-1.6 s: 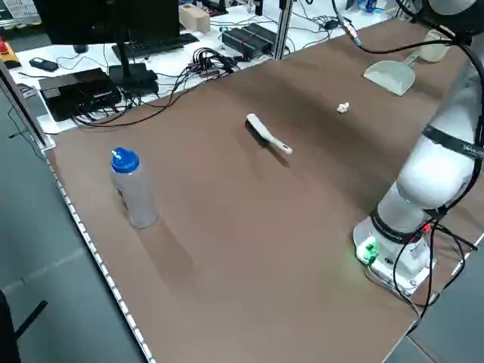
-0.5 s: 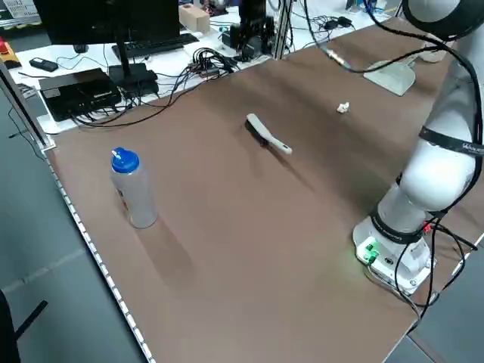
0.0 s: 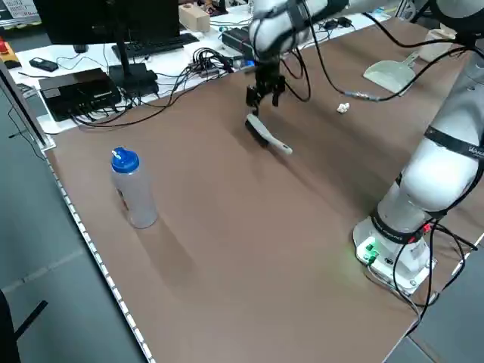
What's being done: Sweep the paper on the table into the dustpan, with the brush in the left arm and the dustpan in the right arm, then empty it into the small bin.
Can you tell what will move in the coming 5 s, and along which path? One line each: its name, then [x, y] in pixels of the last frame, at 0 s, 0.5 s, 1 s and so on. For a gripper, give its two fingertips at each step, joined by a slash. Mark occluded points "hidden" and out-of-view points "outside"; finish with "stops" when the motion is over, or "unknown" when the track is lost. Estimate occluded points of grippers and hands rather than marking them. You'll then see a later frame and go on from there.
white brush with black bristles: [267, 134] [267, 134] [267, 134] [267, 134] [267, 134] [267, 134] [268, 131] [271, 119] [274, 106] [297, 106] [324, 109]
pale green dustpan: [392, 75] [392, 75] [392, 75] [392, 75] [392, 75] [392, 75] [391, 73] [387, 66] [383, 58] [375, 65] [365, 75]
left gripper: [255, 115]/[276, 105] [262, 134]/[280, 124] [269, 153]/[284, 144] [270, 150]/[284, 143] [272, 151]/[283, 144] [274, 151]/[282, 145] [276, 148]/[282, 143] [281, 134]/[286, 129] [286, 119]/[291, 115] [311, 119]/[315, 114] [340, 122]/[345, 116]
right gripper: outside outside [414, 27]/[430, 35] [402, 45]/[420, 52] [403, 50]/[417, 56] [404, 55]/[415, 59] [405, 57]/[412, 60] [403, 50]/[409, 53] [401, 42]/[406, 45] [393, 49]/[398, 52] [384, 58]/[389, 61]

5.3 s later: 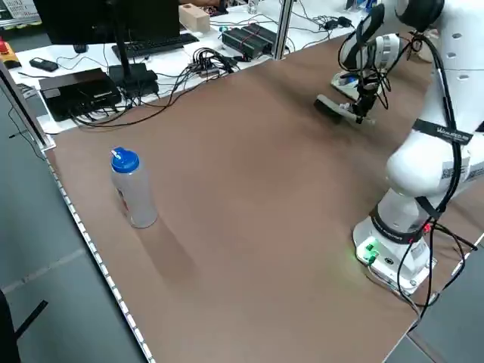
white brush with black bristles: [341, 110] [349, 107] [354, 102] [360, 97] [357, 93] [321, 96] [286, 98] [257, 102] [255, 114] [253, 126] [252, 133]
pale green dustpan: [359, 82] [358, 87] [358, 88] [358, 88] [357, 88] [355, 84] [353, 80] [354, 74] [366, 55] [378, 37] [386, 26]
left gripper: [358, 123]/[362, 118] [366, 119]/[370, 114] [372, 115]/[376, 109] [378, 109]/[381, 105] [375, 106]/[378, 101] [338, 108]/[342, 104] [301, 111]/[305, 106] [270, 116]/[275, 111] [267, 129]/[272, 123] [265, 141]/[269, 136] [264, 149]/[268, 144]
right gripper: [378, 64]/[383, 67] [377, 69]/[382, 72] [377, 70]/[382, 73] [377, 70]/[382, 73] [376, 70]/[382, 73] [375, 66]/[381, 69] [374, 63]/[380, 66] [376, 56]/[382, 59] [388, 39]/[394, 42] [400, 22]/[406, 25] [408, 12]/[413, 15]

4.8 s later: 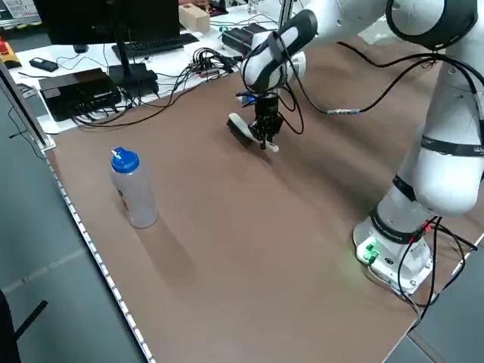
pale green dustpan: [386, 26] hidden hidden hidden hidden hidden hidden hidden hidden [427, 5] [432, 8]
left gripper: [263, 149]/[268, 144] [264, 149]/[270, 144] [262, 141]/[271, 135] [255, 119]/[270, 114] [248, 98]/[270, 92] outside outside outside outside outside outside

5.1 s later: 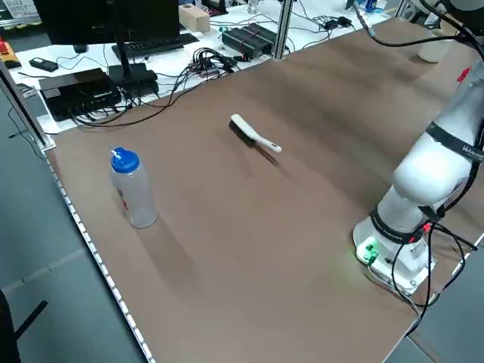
pale green dustpan: [433, 9] [437, 11] [440, 13] [442, 14] [443, 15] [443, 15] [443, 15] [443, 15] [443, 14] [443, 14] [440, 12]

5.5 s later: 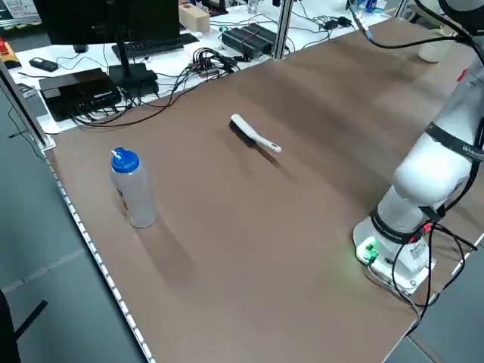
pale green dustpan: [437, 9] [424, 4] [410, 5] [395, 12] [386, 23] [386, 42] [385, 60] [385, 72] stops
right gripper: outside outside outside outside [411, 20]/[416, 25] [408, 33]/[413, 37] [404, 46]/[409, 50] [402, 54]/[408, 58] [404, 56]/[410, 60] [402, 56]/[412, 61] [402, 48]/[418, 54]

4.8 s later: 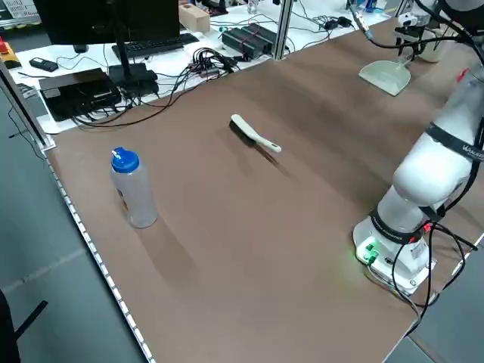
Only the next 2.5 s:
right gripper: [399, 55]/[414, 61] [406, 37]/[423, 43] [412, 22]/[431, 28] stops

